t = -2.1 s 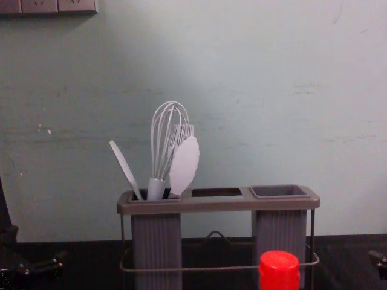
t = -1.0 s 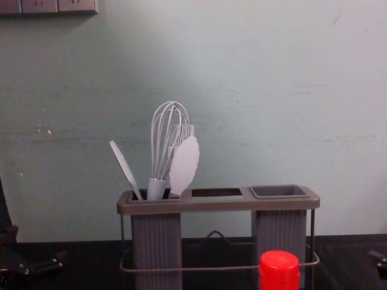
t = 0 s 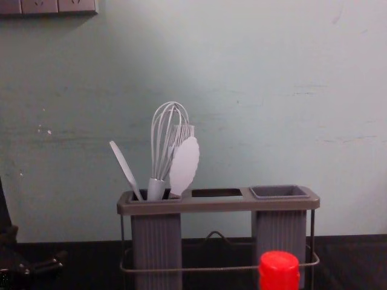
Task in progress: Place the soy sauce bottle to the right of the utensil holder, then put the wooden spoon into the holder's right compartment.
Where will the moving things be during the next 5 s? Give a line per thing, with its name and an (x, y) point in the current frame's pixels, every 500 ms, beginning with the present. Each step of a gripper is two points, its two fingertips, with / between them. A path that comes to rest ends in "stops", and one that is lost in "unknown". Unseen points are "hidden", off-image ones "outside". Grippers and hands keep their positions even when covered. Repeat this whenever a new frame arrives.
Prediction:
soy sauce bottle with red cap: (279, 274) (279, 274) (279, 274) (279, 274) (279, 274) (279, 275) (301, 265) (337, 252) (376, 253) (386, 256) (383, 252)
right gripper: outside outside (305, 289)/(355, 276) (287, 289)/(340, 254) (248, 287)/(301, 253) (243, 279)/(285, 253) (269, 250)/(300, 232) (311, 215)/(335, 200) (359, 208)/(378, 196) (373, 207)/(386, 196) (369, 203)/(386, 193)

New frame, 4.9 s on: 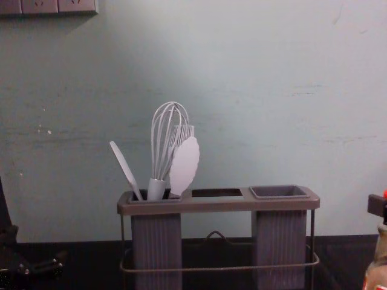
soy sauce bottle with red cap: (385, 254) (374, 246) (360, 244) (349, 245) (343, 248) stops
right gripper: (372, 204)/(386, 195) (357, 196)/(381, 188) (345, 193)/(371, 185) (334, 195)/(359, 188) (328, 192)/(357, 185) (330, 182)/(374, 170) (315, 219)/(365, 196) (296, 269)/(350, 240) (292, 282)/(345, 256) (293, 286)/(345, 266) (295, 289)/(344, 275)

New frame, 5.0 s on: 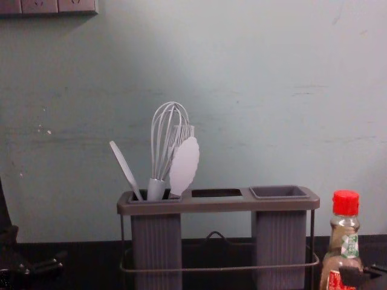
wooden spoon: hidden hidden hidden hidden hidden hidden hidden hidden (311, 286) (333, 259) (351, 205)
right gripper: (295, 289)/(344, 275) outside outside outside outside outside outside outside (290, 289)/(320, 289) (296, 258)/(329, 245) (310, 196)/(349, 181)

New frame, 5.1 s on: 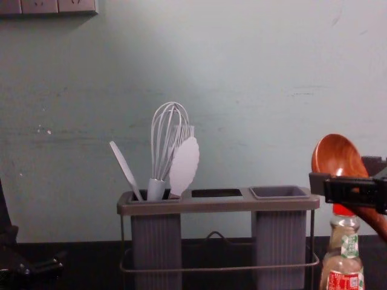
wooden spoon: (354, 193) (355, 195) (355, 196) (331, 156) (306, 116) (282, 76) (273, 98) (265, 119) (261, 141) (262, 159) (262, 169)
right gripper: (314, 183)/(354, 167) (314, 185)/(355, 169) (314, 185)/(355, 169) (292, 134)/(329, 122) (269, 83)/(304, 76) (247, 31)/(278, 29) (240, 53)/(272, 51) (234, 74)/(265, 73) (232, 97)/(263, 96) (234, 117)/(266, 115) (241, 115)/(276, 113)

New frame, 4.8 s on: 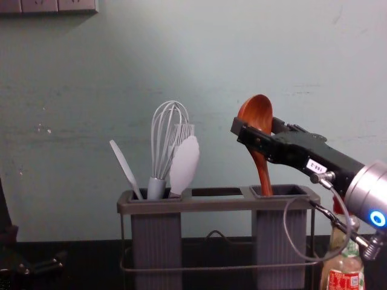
wooden spoon: (261, 166) (263, 174) (264, 182) (265, 187) stops
right gripper: (235, 126)/(267, 123) (250, 100)/(288, 99) (266, 75)/(309, 74) (313, 48)/(362, 45) outside outside outside outside outside outside outside

